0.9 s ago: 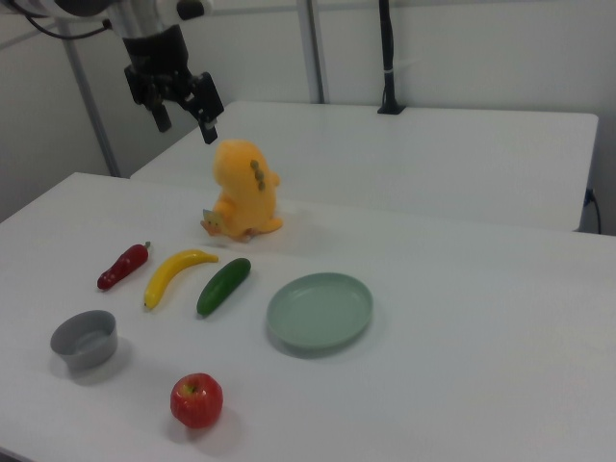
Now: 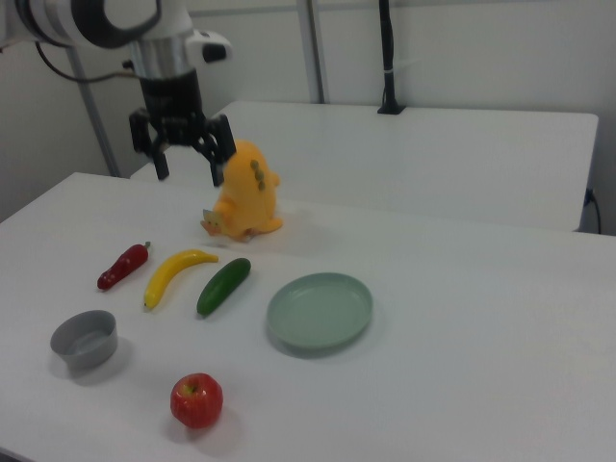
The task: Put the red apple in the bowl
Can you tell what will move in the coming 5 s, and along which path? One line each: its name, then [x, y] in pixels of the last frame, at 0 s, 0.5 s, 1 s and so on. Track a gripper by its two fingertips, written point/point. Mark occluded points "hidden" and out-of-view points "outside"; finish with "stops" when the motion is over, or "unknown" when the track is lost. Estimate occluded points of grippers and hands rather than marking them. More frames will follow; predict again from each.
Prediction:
red apple: [196, 400] [196, 400] [196, 400] [196, 400] [192, 390] [188, 378] [175, 363] [110, 322] [57, 291] [65, 308] [74, 325]
gripper: [218, 187]/[168, 182] [228, 272]/[172, 268] [228, 356]/[172, 353] [227, 390]/[172, 390] [226, 404]/[172, 406] [220, 407]/[178, 409] [198, 366]/[156, 368] [125, 302]/[82, 303] [73, 298]/[33, 297] [86, 320]/[50, 317] [92, 340]/[57, 337]

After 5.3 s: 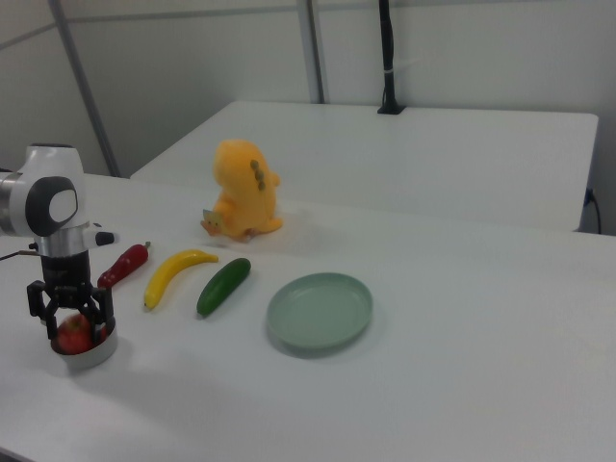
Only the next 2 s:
gripper: [95, 343]/[58, 340] [99, 331]/[55, 327] [110, 238]/[68, 232] [160, 185]/[119, 174] [195, 185]/[154, 174]

